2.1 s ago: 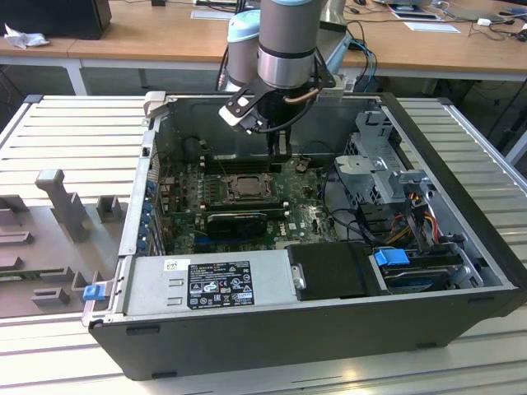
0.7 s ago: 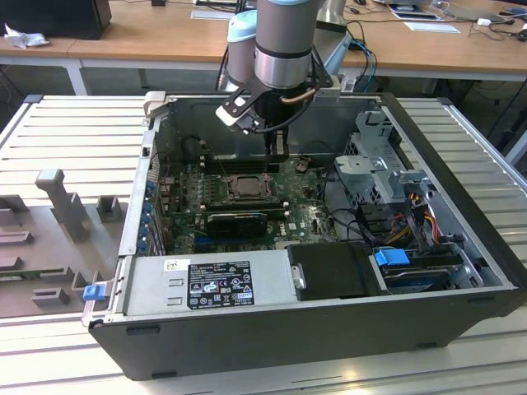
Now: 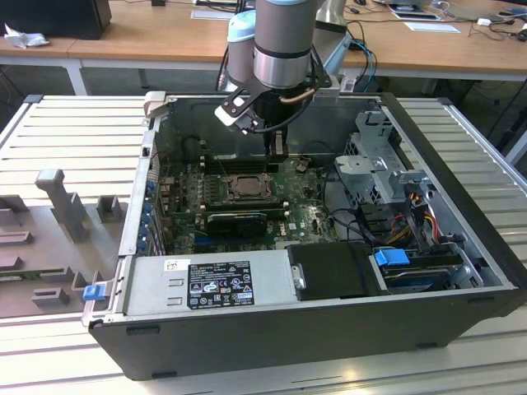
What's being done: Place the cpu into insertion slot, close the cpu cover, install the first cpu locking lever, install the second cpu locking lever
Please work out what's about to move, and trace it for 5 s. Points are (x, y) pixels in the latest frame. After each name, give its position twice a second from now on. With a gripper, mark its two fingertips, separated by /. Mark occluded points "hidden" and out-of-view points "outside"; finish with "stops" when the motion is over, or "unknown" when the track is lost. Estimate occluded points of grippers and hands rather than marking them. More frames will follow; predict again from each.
gripper: (271, 172)/(271, 172) (270, 172)/(270, 172) (268, 172)/(268, 172) (268, 172)/(268, 172) (267, 172)/(267, 172) (267, 172)/(267, 172) (265, 172)/(265, 172) (262, 172)/(262, 172) (259, 172)/(259, 172) (254, 172)/(254, 172) (251, 173)/(251, 172)

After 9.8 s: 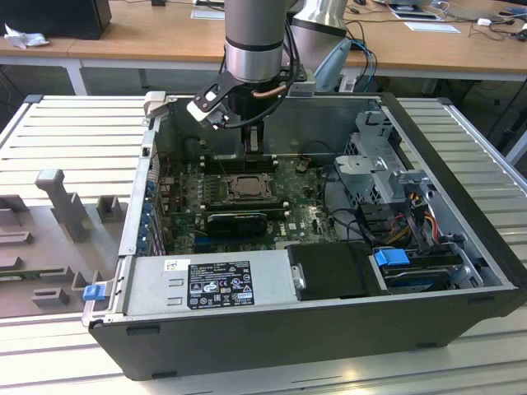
gripper: (251, 169)/(251, 169) (251, 168)/(251, 167) (251, 164)/(251, 164) (251, 163)/(251, 163) (251, 164)/(250, 164) (250, 164)/(250, 164) (250, 161)/(250, 161) stops

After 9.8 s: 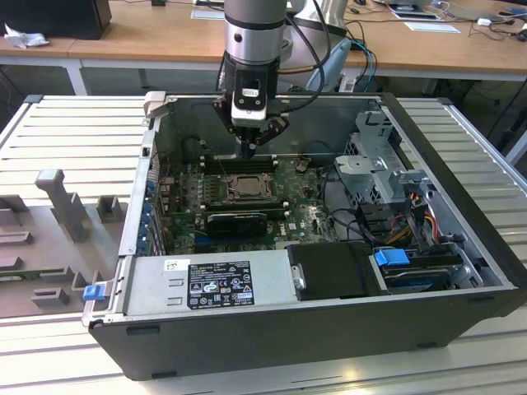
gripper: (248, 158)/(247, 158) (247, 158)/(247, 158) (246, 158)/(246, 158) (246, 158)/(246, 158) (246, 158)/(246, 158) (244, 159)/(243, 159) (227, 161)/(226, 161) (224, 162)/(224, 162) (212, 163)/(212, 163) (206, 161)/(206, 161) (206, 159)/(206, 159)

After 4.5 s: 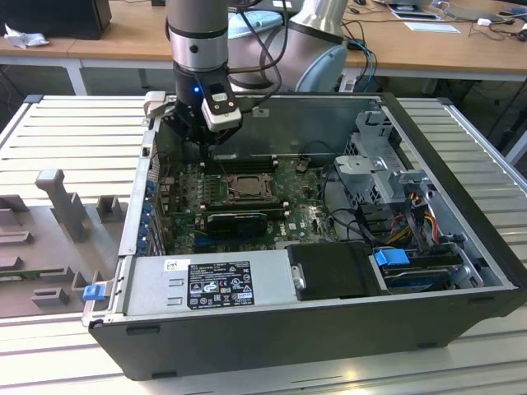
metal CPU locking lever: (222, 168) (227, 168) (233, 168) (238, 168) (243, 169) stops
gripper: (206, 161)/(206, 161) (206, 159)/(206, 159) (208, 154)/(208, 154) (221, 155)/(221, 155) (235, 157)/(235, 157) (242, 157)/(242, 157) (246, 157)/(246, 157) (247, 158)/(246, 158) (250, 164)/(249, 164) stops

